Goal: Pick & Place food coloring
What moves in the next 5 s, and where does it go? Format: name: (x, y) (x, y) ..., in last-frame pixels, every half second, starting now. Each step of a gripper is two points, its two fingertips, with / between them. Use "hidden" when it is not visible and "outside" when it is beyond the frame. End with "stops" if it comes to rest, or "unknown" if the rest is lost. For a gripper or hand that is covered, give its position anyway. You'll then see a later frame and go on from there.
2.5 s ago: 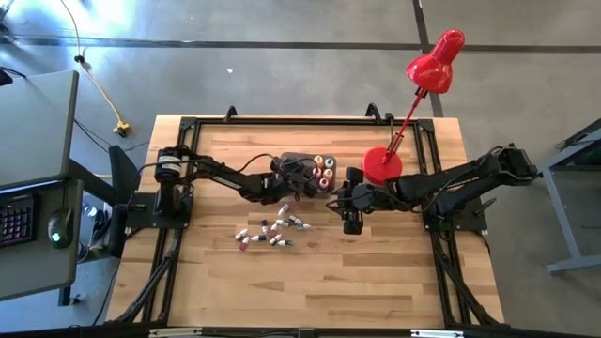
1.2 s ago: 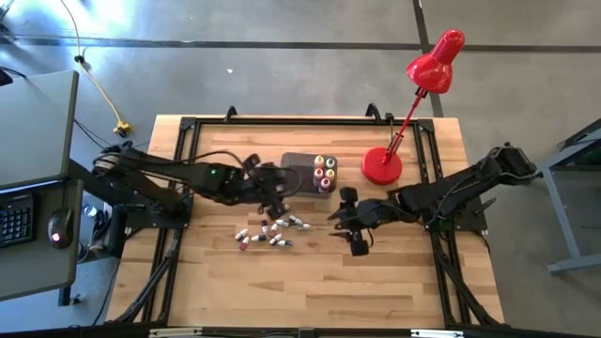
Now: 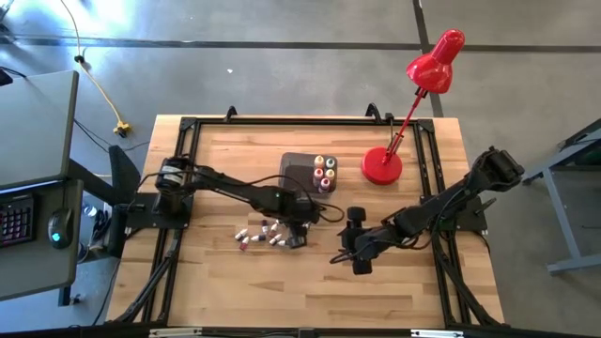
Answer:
gray food coloring bottle: (303, 227) hidden hidden hidden hidden (300, 159) hidden hidden hidden hidden hidden
robot's left gripper: (303, 219)/(305, 231) (305, 223)/(307, 234) (305, 225)/(306, 230) (315, 214)/(315, 218) (291, 171)/(293, 175) (307, 163)/(309, 166) (303, 165)/(306, 167) (300, 168)/(304, 171) (303, 166)/(307, 169) (300, 167)/(304, 170) (298, 166)/(305, 172)

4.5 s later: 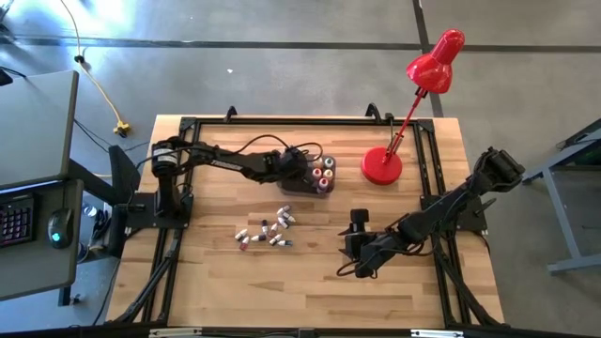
red food coloring bottle: (244, 243) (244, 243) (244, 243) (244, 243) hidden (244, 243) hidden (259, 253) (282, 263) (290, 282) (293, 293)
robot's left gripper: (300, 167)/(304, 170) (298, 166)/(305, 172) (289, 163)/(295, 171) (259, 205)/(263, 215) (228, 232)/(233, 242) (223, 212)/(228, 221) (238, 231)/(244, 239) (238, 237)/(244, 245) (247, 237)/(252, 245) (263, 238)/(268, 246) (271, 233)/(276, 243)
robot's right gripper: (340, 250)/(339, 236) (339, 250)/(338, 236) (340, 251)/(339, 237) (340, 251)/(339, 238) (337, 253)/(336, 239) (337, 253)/(336, 239) (339, 252)/(337, 239) (339, 253)/(337, 239) (338, 254)/(337, 240) (320, 279)/(315, 266) (299, 307)/(292, 296)

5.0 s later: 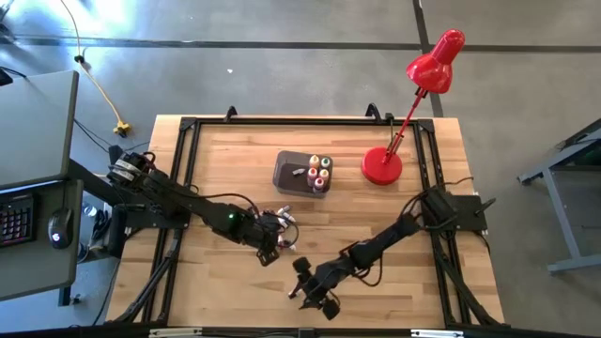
red food coloring bottle: (293, 293) (295, 293) hidden hidden hidden hidden hidden hidden (302, 173) stops
robot's left gripper: (271, 233)/(276, 243) (283, 233)/(287, 244) (285, 219)/(289, 231) (268, 180)/(274, 191) (264, 168)/(271, 177) (261, 159)/(268, 168) (251, 164)/(258, 174) (237, 180)/(243, 190) (264, 216)/(263, 226) (267, 222)/(265, 232) (264, 225)/(263, 231)
robot's right gripper: (299, 307)/(292, 296) (296, 301)/(290, 290) (292, 291)/(290, 287) (286, 220)/(285, 215) (294, 170)/(295, 165) (297, 173)/(297, 167) (292, 178)/(293, 168) (303, 198)/(302, 187) (331, 203)/(330, 192) stops

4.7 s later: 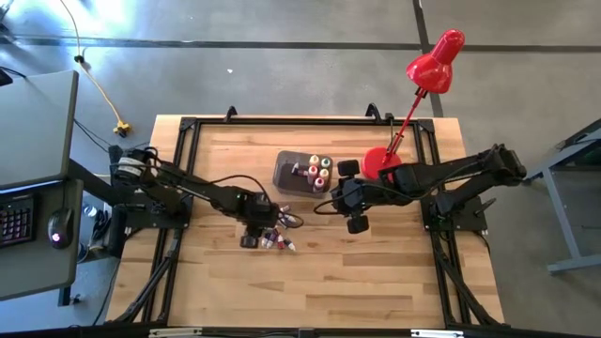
robot's left gripper: (264, 222)/(262, 232) (264, 225)/(263, 229) (288, 188)/(288, 193) (284, 170)/(285, 175) (286, 174)/(286, 179) (286, 172)/(286, 180) (272, 182)/(273, 191) (270, 233)/(270, 241) (263, 232)/(266, 239) (267, 232)/(271, 239) (268, 232)/(272, 238)
robot's right gripper: (333, 203)/(331, 193) (334, 203)/(332, 193) (335, 200)/(334, 190) (342, 198)/(341, 188) stops

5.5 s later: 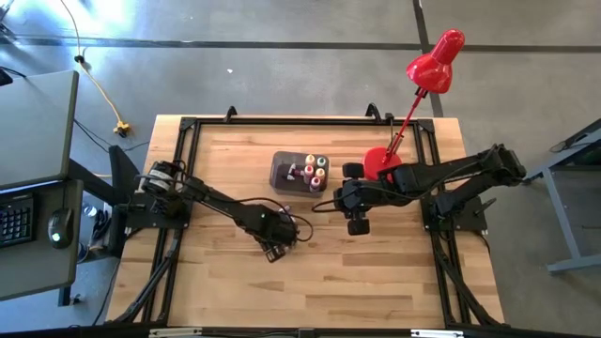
robot's left gripper: (266, 236)/(269, 242) (266, 236)/(269, 242) (270, 227)/(272, 232) (290, 178)/(292, 183) (291, 170)/(293, 174) (290, 176)/(292, 180) (290, 172)/(293, 181) (283, 179)/(286, 188) (266, 193)/(268, 205) (265, 214)/(267, 226) (267, 216)/(270, 227)
robot's right gripper: (337, 207)/(336, 197) (335, 207)/(335, 197) (334, 208)/(333, 197) (336, 208)/(335, 197) (342, 208)/(340, 197) (344, 208)/(343, 197) (344, 208)/(343, 197) (343, 208)/(342, 197) (321, 217)/(320, 206) (300, 246)/(295, 238) (292, 245)/(286, 239)

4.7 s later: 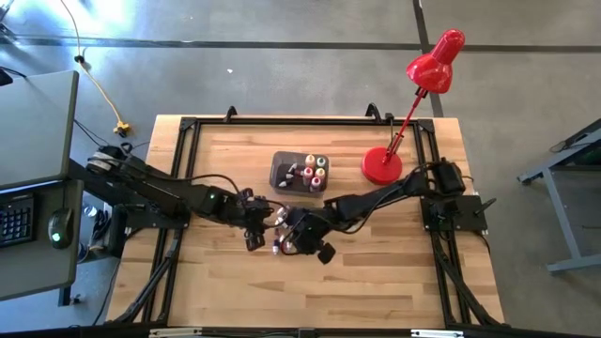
purple food coloring bottle: (276, 247) (276, 247) (276, 247) (276, 247) (276, 247) (276, 247) (275, 246) (272, 246) (268, 247) stops
robot's right gripper: (296, 249)/(290, 242) (290, 243)/(285, 236) (288, 243)/(283, 236) (289, 247)/(284, 240) (292, 243)/(286, 236) (293, 243)/(287, 237) (297, 247)/(291, 240) (294, 248)/(289, 241) (290, 233)/(287, 229) (291, 189)/(290, 187) (291, 215)/(288, 210)

